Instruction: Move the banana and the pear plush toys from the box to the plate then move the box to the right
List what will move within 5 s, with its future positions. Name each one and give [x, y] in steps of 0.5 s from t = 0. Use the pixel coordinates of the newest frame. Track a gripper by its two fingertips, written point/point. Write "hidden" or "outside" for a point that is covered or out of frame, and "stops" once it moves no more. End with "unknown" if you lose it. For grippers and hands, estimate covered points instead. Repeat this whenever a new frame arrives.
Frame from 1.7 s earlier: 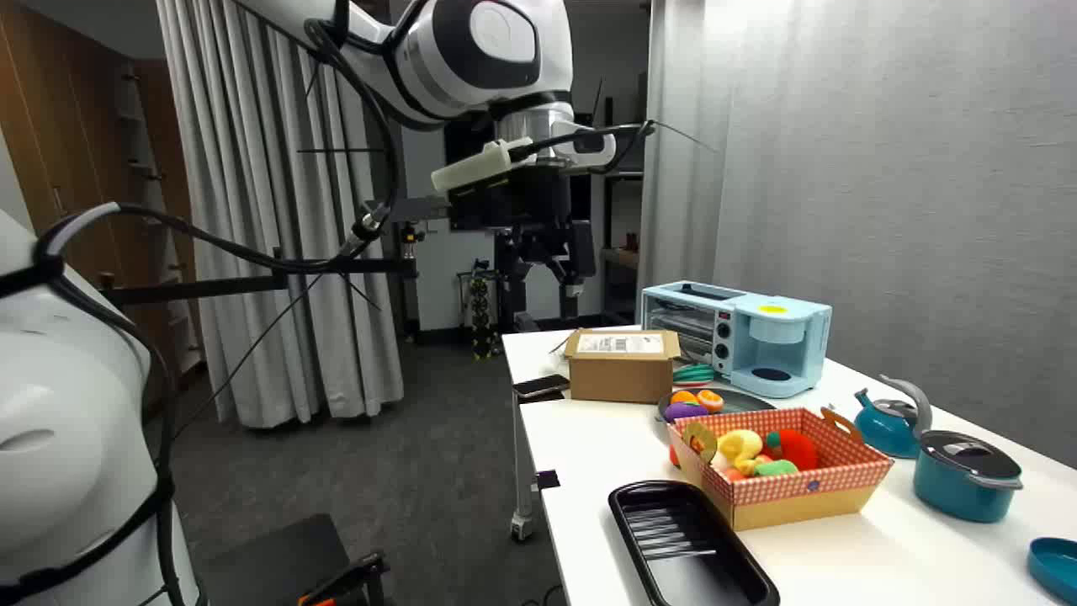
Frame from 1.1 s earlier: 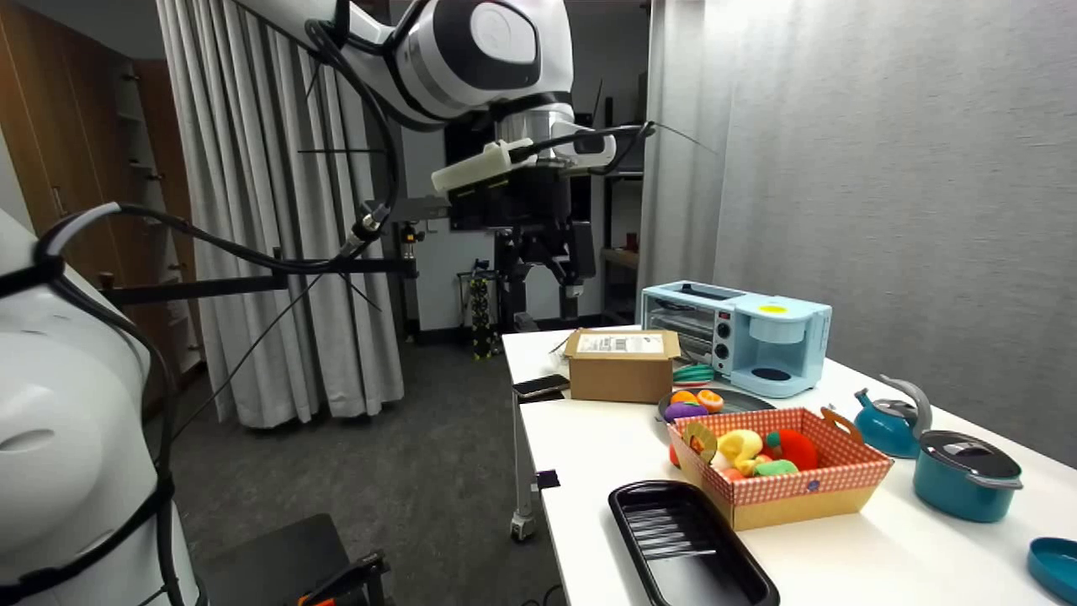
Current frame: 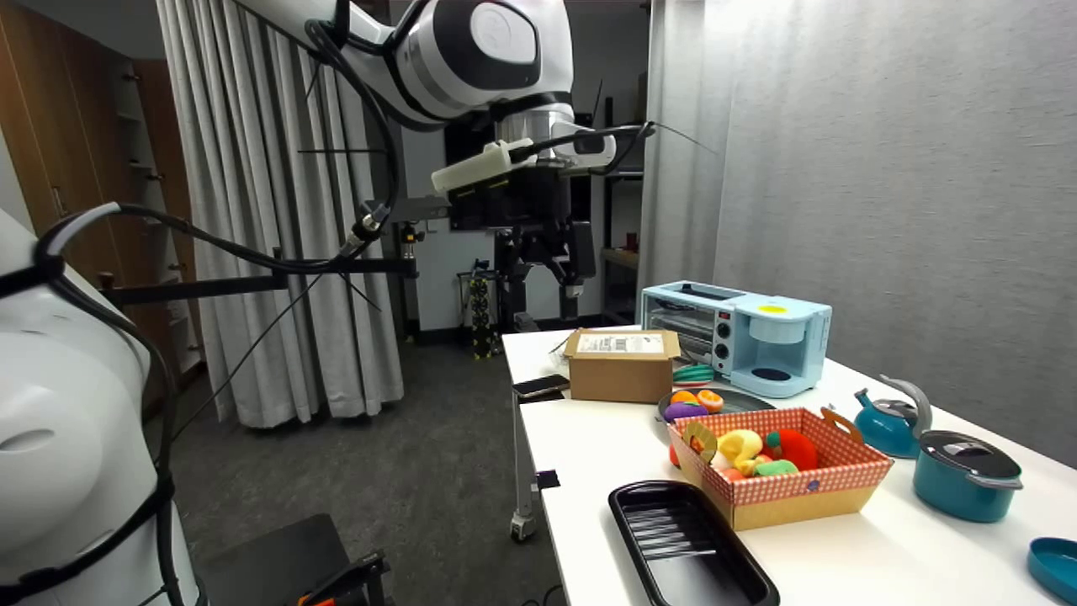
gripper: [570, 317]/[523, 312] [570, 318]/[523, 313] [589, 322]/[542, 316] [635, 331]/[587, 323] [676, 331]/[627, 323] [697, 340]/[649, 332] [717, 366]/[669, 356] [747, 400]/[698, 387] [754, 423]/[706, 408] stops

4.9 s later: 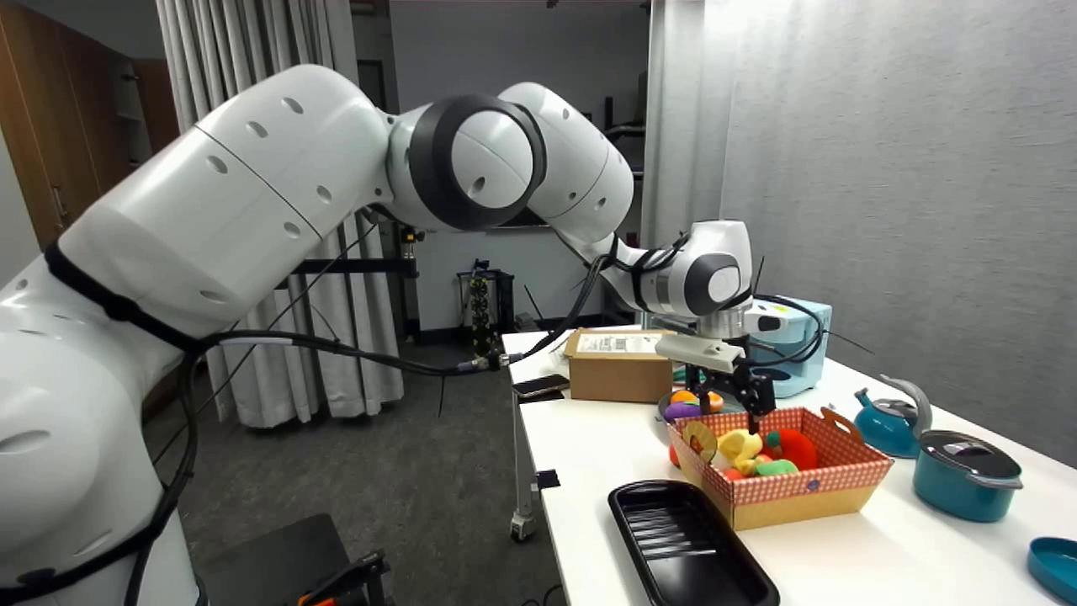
yellow banana plush toy: [735, 451] [735, 451] [735, 451] [735, 451] [735, 451] [733, 447] [730, 443] [720, 411] [699, 376] [681, 364] [704, 392]
gripper: [753, 433]/[709, 417] [758, 412]/[714, 398] [777, 419]/[732, 403] [786, 429]/[741, 413] [769, 454]/[726, 434] [758, 465]/[722, 447] [740, 449]/[730, 445] [735, 413]/[731, 412] [703, 354]/[699, 353] [691, 356]/[688, 355] [715, 382]/[712, 381]

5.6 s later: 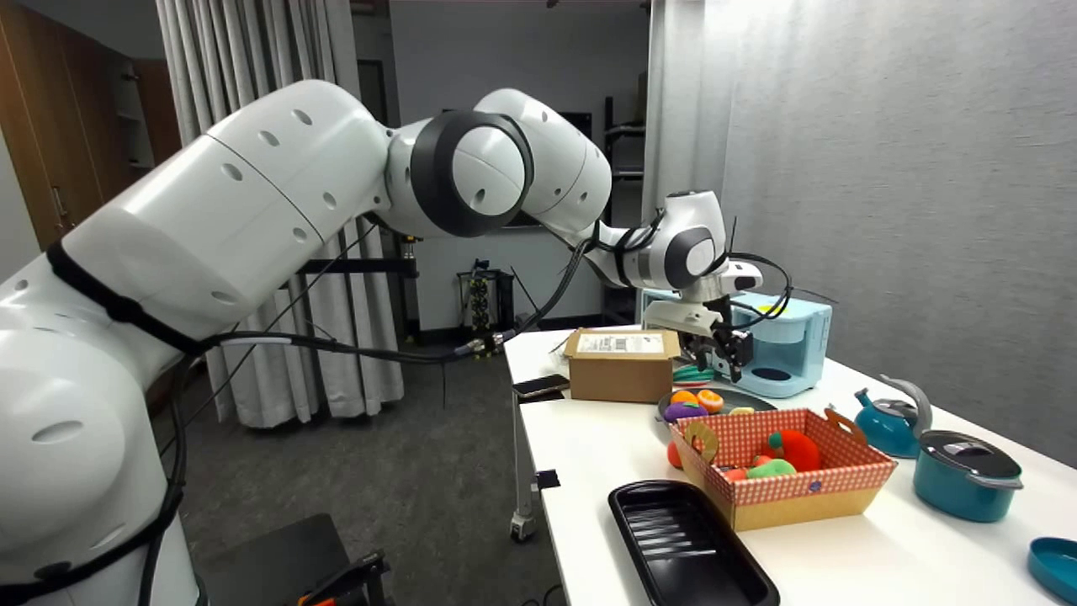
gripper: [737, 380]/[706, 371] [760, 378]/[719, 363] [753, 420]/[714, 400] [754, 455]/[715, 430] [764, 452]/[724, 427] [757, 454]/[717, 429] [774, 458]/[734, 434] [783, 463]/[743, 439] [785, 472]/[747, 448] [793, 476]/[754, 452] [789, 484]/[751, 459]

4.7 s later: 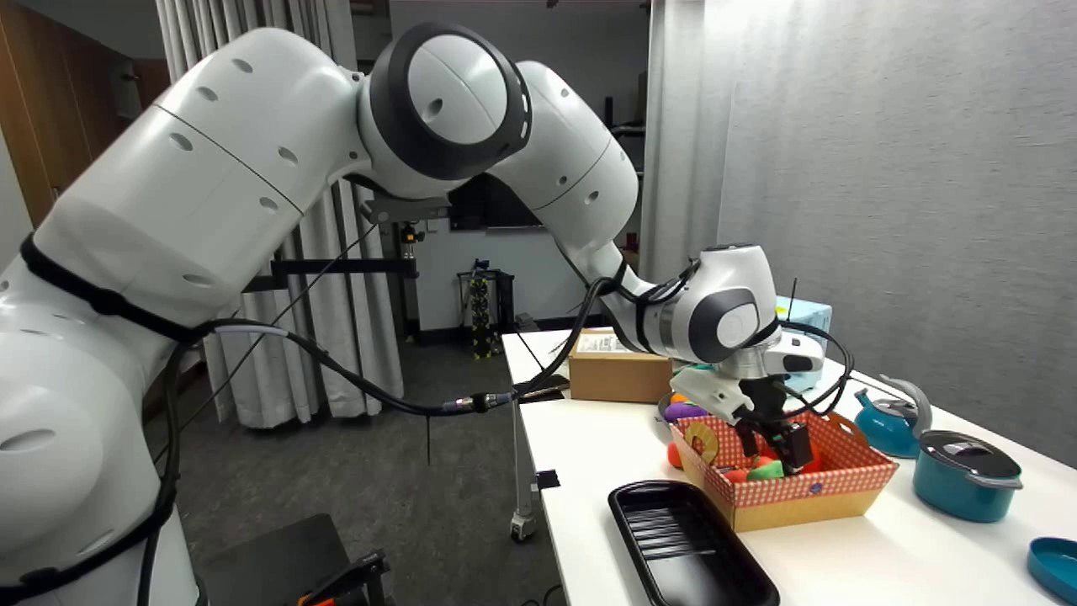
green pear plush toy: [772, 475] [772, 476] [767, 464] [756, 424] [727, 381] [707, 355] [708, 364] [715, 378] [737, 403] stops
gripper: [792, 481]/[753, 456] [783, 487]/[753, 467] [771, 477]/[763, 472] [757, 416]/[753, 414] [725, 357]/[722, 355] [704, 354]/[701, 353] [708, 367]/[702, 364] [719, 370]/[695, 361] [742, 371]/[707, 358] [762, 382]/[726, 368] [766, 393]/[731, 375]

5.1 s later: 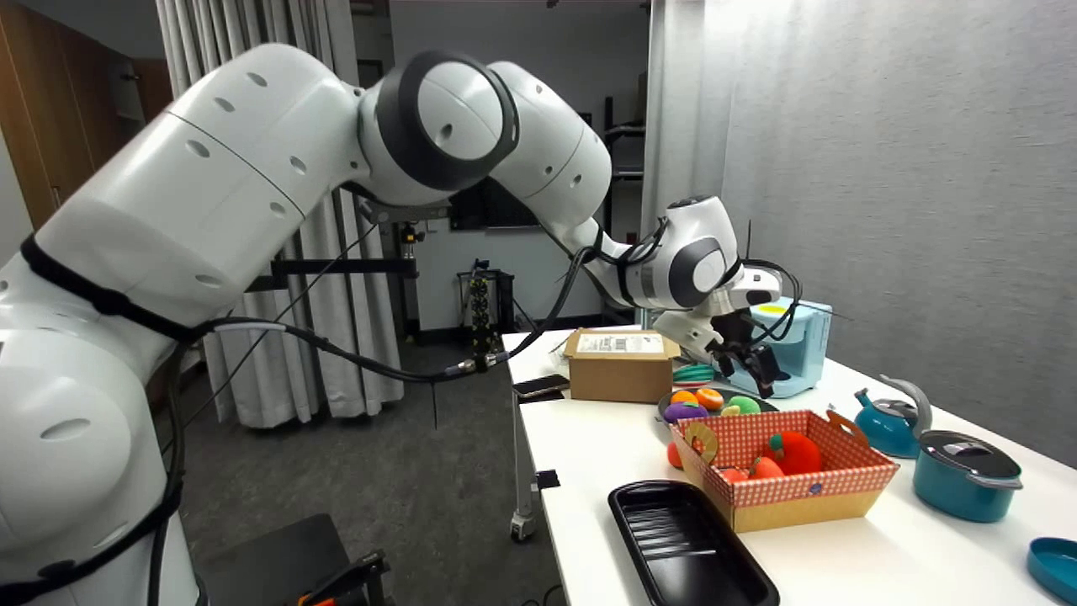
red checkered cardboard box: [781, 471] [781, 471] [784, 474] [788, 477] [791, 480] [791, 480] [791, 480] [791, 480] [801, 487] [821, 505] [850, 529]
red apple plush toy with green leaf: [794, 454] [794, 454] [797, 458] [800, 461] [803, 465] [803, 465] [803, 465] [803, 465] [810, 471] [828, 483] [856, 508]
gripper: [766, 395]/[731, 376] [753, 433]/[718, 407] [728, 471]/[707, 454] [711, 462]/[711, 462] [722, 457]/[722, 457] [731, 460]/[731, 459] [718, 464]/[718, 464] [734, 487]/[734, 486] [773, 512]/[773, 512] [799, 532]/[799, 532] [810, 556]/[810, 555]

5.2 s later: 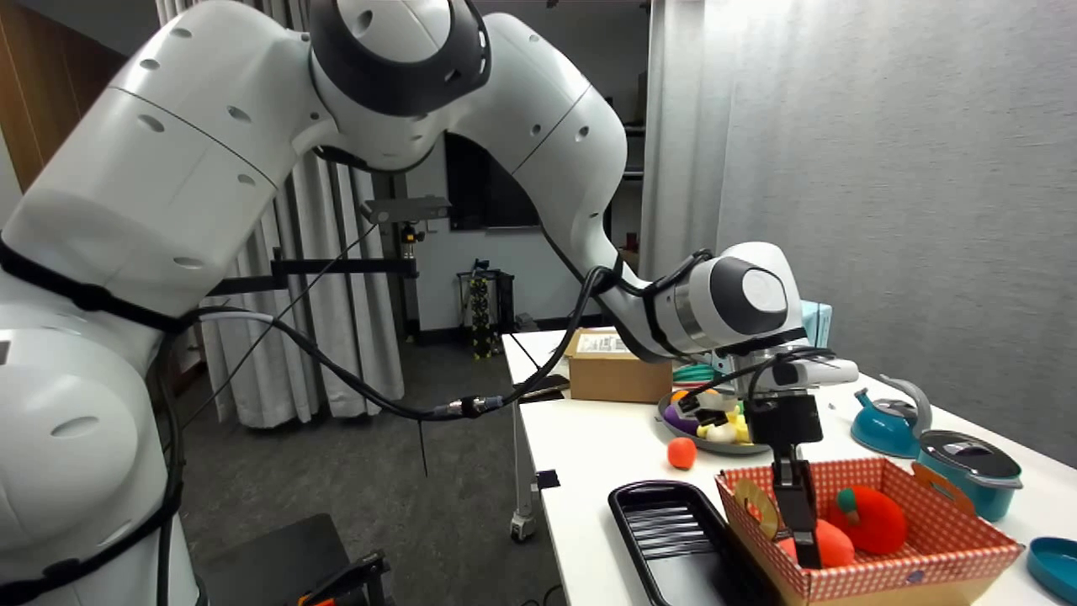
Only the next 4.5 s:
red checkered cardboard box: [863, 539] [891, 553] stops
red apple plush toy with green leaf: [868, 520] [903, 543] stops
gripper: [812, 566]/[812, 566] [796, 570]/[796, 570] [791, 520]/[792, 520] [768, 424]/[768, 424] [717, 383]/[717, 383] [654, 363]/[654, 363] [590, 354]/[590, 354] [546, 347]/[546, 347] [523, 334]/[517, 330] [520, 312]/[501, 304]

